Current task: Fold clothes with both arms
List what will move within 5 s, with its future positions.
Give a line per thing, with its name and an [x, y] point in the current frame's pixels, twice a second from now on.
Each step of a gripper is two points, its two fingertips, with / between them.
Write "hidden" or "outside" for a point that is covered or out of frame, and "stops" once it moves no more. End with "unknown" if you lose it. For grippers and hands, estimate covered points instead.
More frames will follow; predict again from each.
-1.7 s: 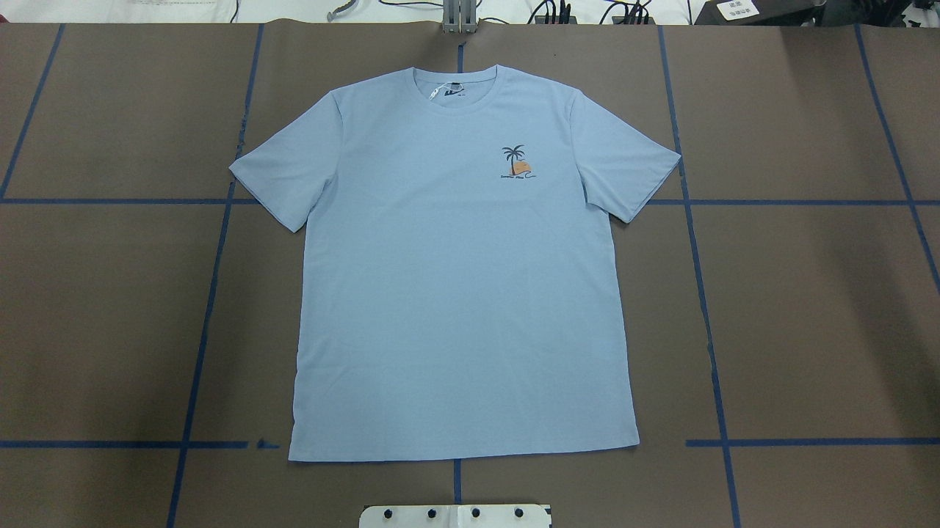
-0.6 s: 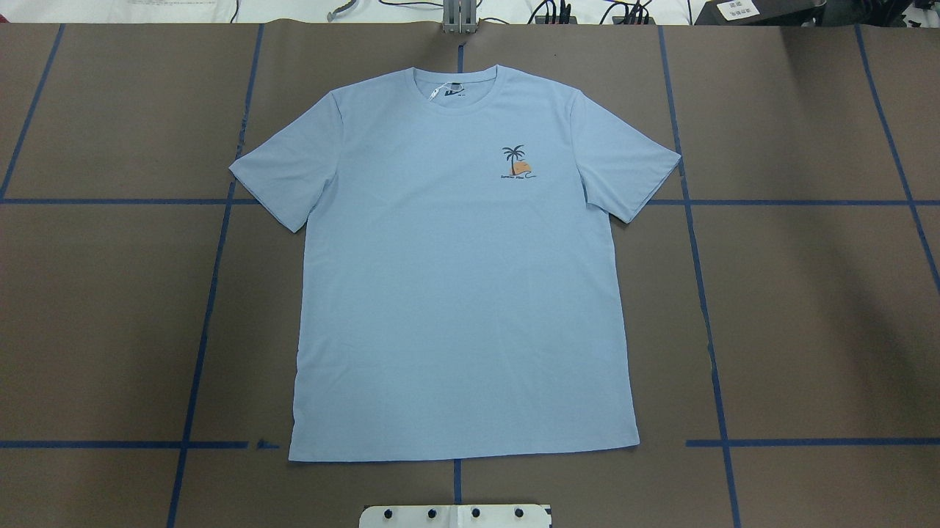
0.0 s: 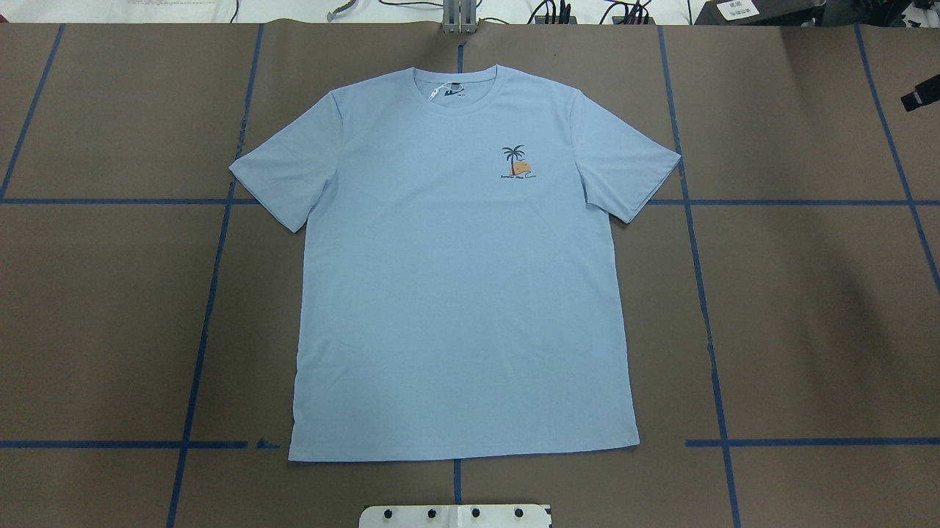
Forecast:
robot's right gripper: [897, 102]/outside [737, 84]/[786, 82] [650, 125]/[688, 127] [645, 140]/[681, 141] [644, 146]/[680, 148] [639, 151]/[670, 152] [654, 151]/[655, 151] [663, 154]/[663, 154] [655, 154]/[669, 154] [655, 155]/[682, 156] [658, 160]/[681, 160]

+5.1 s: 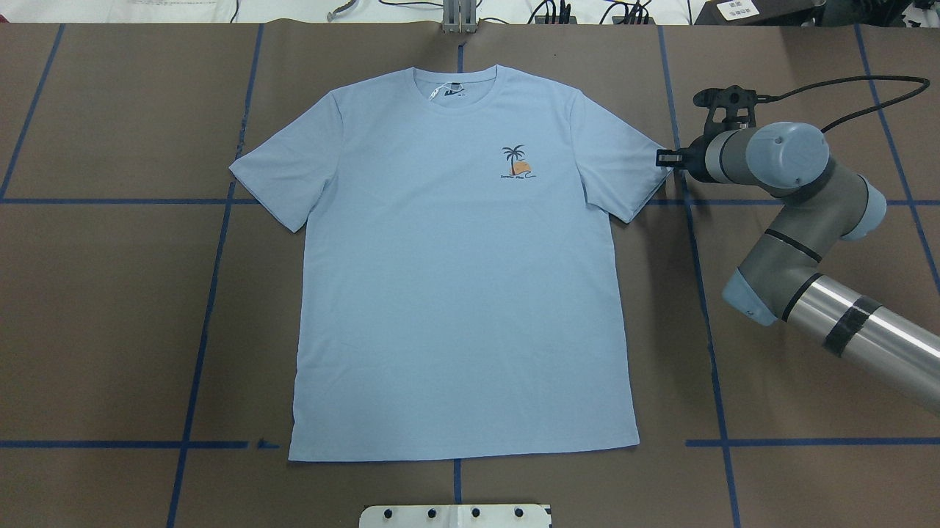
robot's left gripper: outside outside outside outside outside outside [58, 47]/[111, 66] [172, 87]/[217, 87] [213, 113]/[246, 112] [232, 141]/[257, 141] [229, 147]/[254, 147]
robot's right gripper: [661, 160]/[677, 160] [663, 143]/[664, 143] [599, 122]/[600, 122] [543, 136]/[544, 136] [525, 154]/[527, 154] [493, 115]/[538, 119] [585, 28]/[645, 30] outside outside stops

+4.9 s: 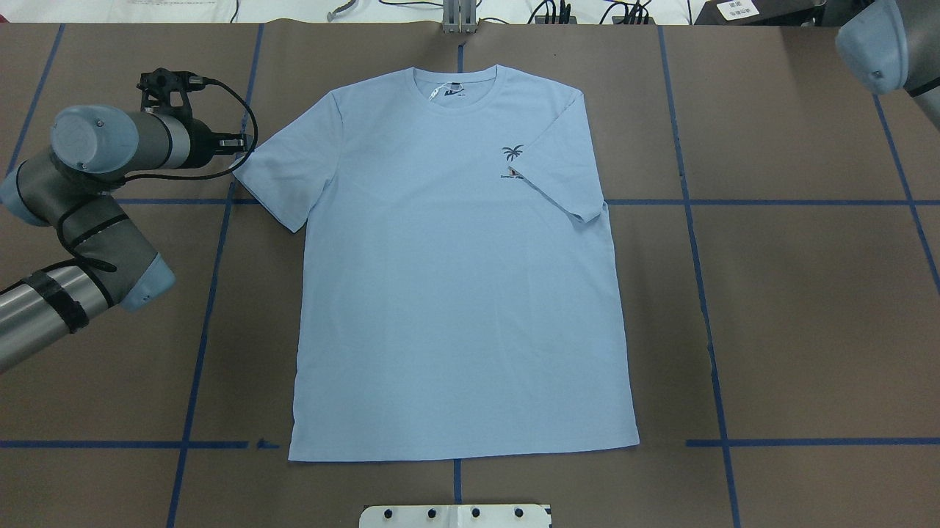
robot's left gripper: [229, 146]/[254, 146] [230, 152]/[256, 152] [230, 157]/[256, 157] [235, 164]/[260, 164] [255, 160]/[258, 160] [283, 153]/[284, 153] [348, 167]/[349, 166] [372, 160]/[373, 160] [372, 155]/[387, 151] [347, 167]/[397, 164] [320, 255]/[376, 254]
robot's right gripper: outside outside outside outside outside [755, 1]/outside [754, 6]/[814, 3] [750, 10]/[810, 8] [743, 19]/[803, 16] [712, 91]/[769, 92] [657, 245]/[717, 255]

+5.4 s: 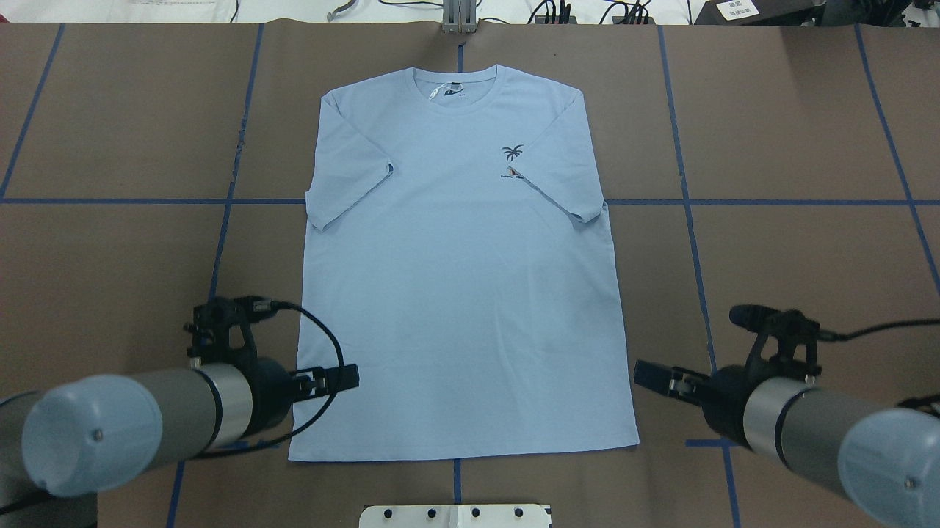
robot's left gripper: [302, 378]/[357, 370] [304, 475]/[342, 465] [294, 469]/[331, 461] [286, 449]/[323, 442] [283, 445]/[319, 439] [290, 447]/[324, 441] [294, 446]/[327, 441] [300, 445]/[320, 442] [310, 442]/[311, 442] [318, 429]/[319, 429] [321, 420]/[322, 420]
robot's right gripper: [639, 366]/[696, 380] [640, 417]/[692, 431] [636, 417]/[689, 430] [635, 417]/[690, 431] [636, 417]/[691, 430] [637, 415]/[691, 428] [636, 416]/[691, 429] [636, 416]/[691, 429] [632, 415]/[685, 428] [627, 413]/[671, 428] [609, 416]/[651, 432]

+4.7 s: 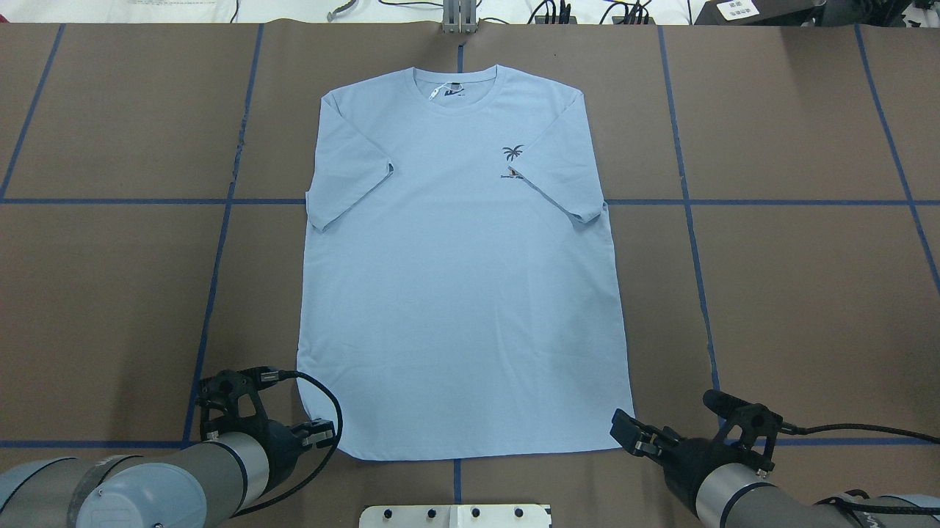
light blue T-shirt: [463, 268] [463, 268] [463, 268] [463, 268] [463, 268] [463, 268] [463, 268] [464, 271] [470, 292] [473, 303] [470, 270]
robot's left gripper: [320, 424]/[321, 424] [322, 417]/[322, 417] [322, 412]/[323, 412] [321, 408]/[322, 408] [321, 407]/[321, 406] [320, 407]/[321, 407] [320, 407]/[321, 407] [319, 407]/[320, 407] [314, 430]/[315, 430] [318, 372]/[319, 372] [315, 215]/[316, 215]
robot's right gripper: [616, 415]/[660, 430] [611, 417]/[651, 432] [614, 423]/[651, 436] [602, 427]/[632, 438] [606, 424]/[637, 435] [610, 424]/[641, 434] [617, 425]/[636, 432] [631, 428]/[633, 428] [650, 439]/[651, 439] [643, 373]/[645, 374] [607, 238]/[609, 238]

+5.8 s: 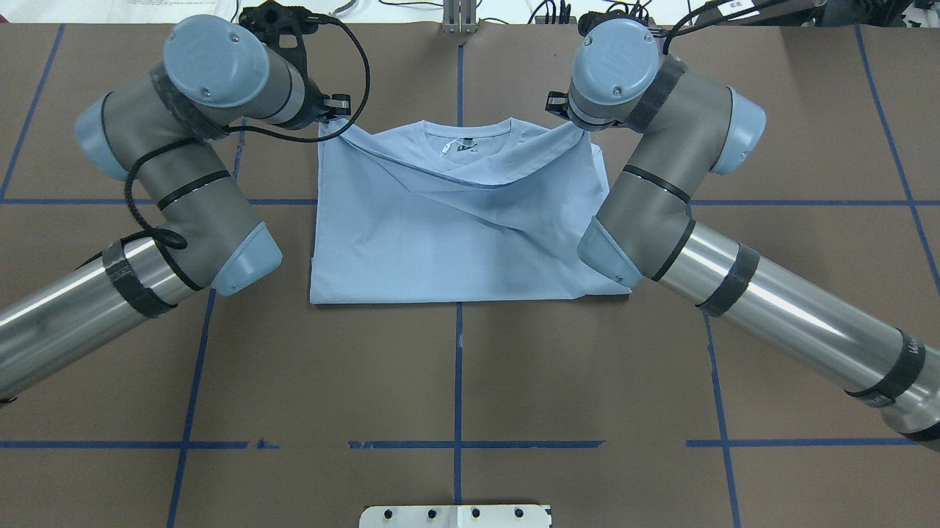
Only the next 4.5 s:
light blue T-shirt: [466, 216] [465, 215] [465, 214] [464, 213] [464, 213] [464, 213] [464, 213] [464, 213] [445, 209] [394, 201]
robot's left gripper: [324, 115]/[325, 115] [322, 120]/[322, 120] [326, 129]/[326, 129] [314, 127]/[339, 130] [297, 205]/[349, 213] [303, 263]/[341, 266] [302, 271]/[337, 275] [325, 281]/[327, 282] [290, 241]/[291, 241] [198, 117]/[199, 118]
robot's right gripper: [584, 121]/[585, 122] [590, 125]/[592, 125] [592, 115]/[593, 115] [583, 121]/[603, 123] [573, 122]/[625, 124] stops

